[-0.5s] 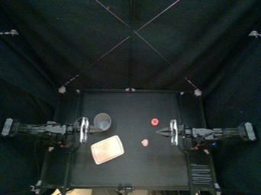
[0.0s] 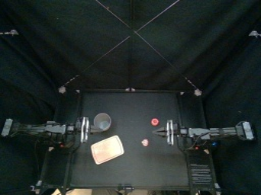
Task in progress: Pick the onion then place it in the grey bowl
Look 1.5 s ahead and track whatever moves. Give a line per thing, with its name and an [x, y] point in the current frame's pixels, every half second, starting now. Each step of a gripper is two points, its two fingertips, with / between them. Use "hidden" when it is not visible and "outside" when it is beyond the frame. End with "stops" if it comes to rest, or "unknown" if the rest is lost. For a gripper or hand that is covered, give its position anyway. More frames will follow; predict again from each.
right gripper: [152, 131]/[152, 133] [149, 126]/[148, 136] [147, 133]/[145, 146] [144, 137]/[144, 148]

